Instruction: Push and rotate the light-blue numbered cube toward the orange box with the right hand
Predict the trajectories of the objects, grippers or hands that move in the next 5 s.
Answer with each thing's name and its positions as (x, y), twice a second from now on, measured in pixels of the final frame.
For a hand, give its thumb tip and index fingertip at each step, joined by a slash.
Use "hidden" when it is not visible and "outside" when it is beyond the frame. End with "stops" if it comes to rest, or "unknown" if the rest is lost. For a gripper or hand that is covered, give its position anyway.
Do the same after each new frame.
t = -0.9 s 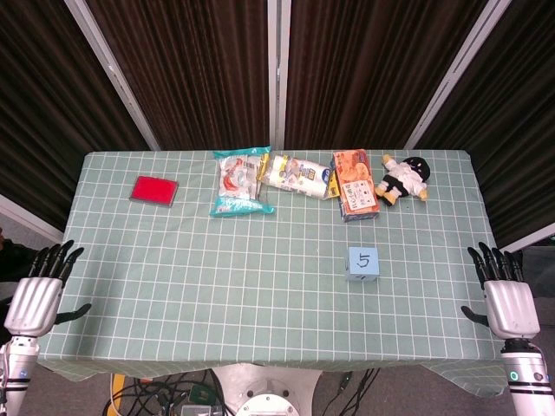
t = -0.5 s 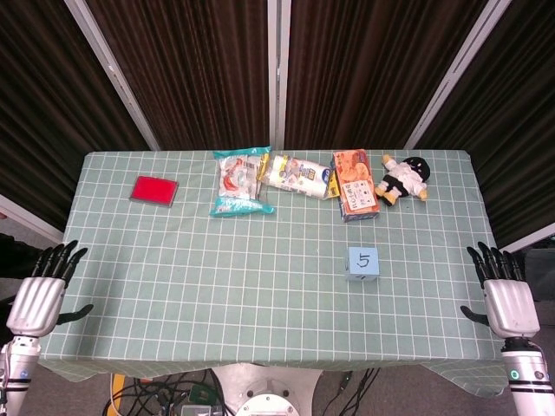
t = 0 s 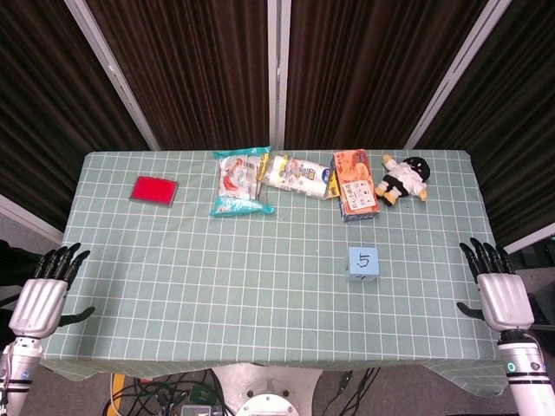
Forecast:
light-blue numbered cube: (362, 264) (362, 264) (362, 264) (362, 264) (362, 264) (359, 265) (351, 267) (342, 267) (336, 260) (335, 251) (336, 245)
right robot hand: (458, 303)/(460, 244) (449, 282)/(445, 233) (436, 278)/(424, 252) (420, 283)/(404, 262) (407, 287)/(390, 265) (394, 291)/(377, 271) (379, 295)/(361, 277) (362, 297)/(342, 280) (345, 287)/(327, 271) (335, 270)/(319, 255) (334, 257)/(318, 242)

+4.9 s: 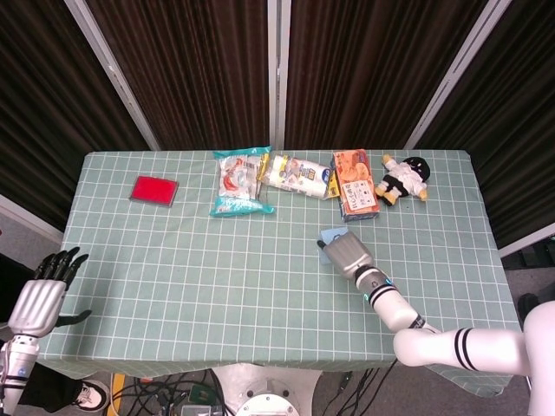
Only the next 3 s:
right robot hand: (335, 257)/(318, 243) (333, 253)/(317, 237) (332, 251)/(313, 231) (348, 245)/(328, 219) (382, 245)/(362, 211) (473, 270)/(462, 224) (507, 300)/(498, 255)

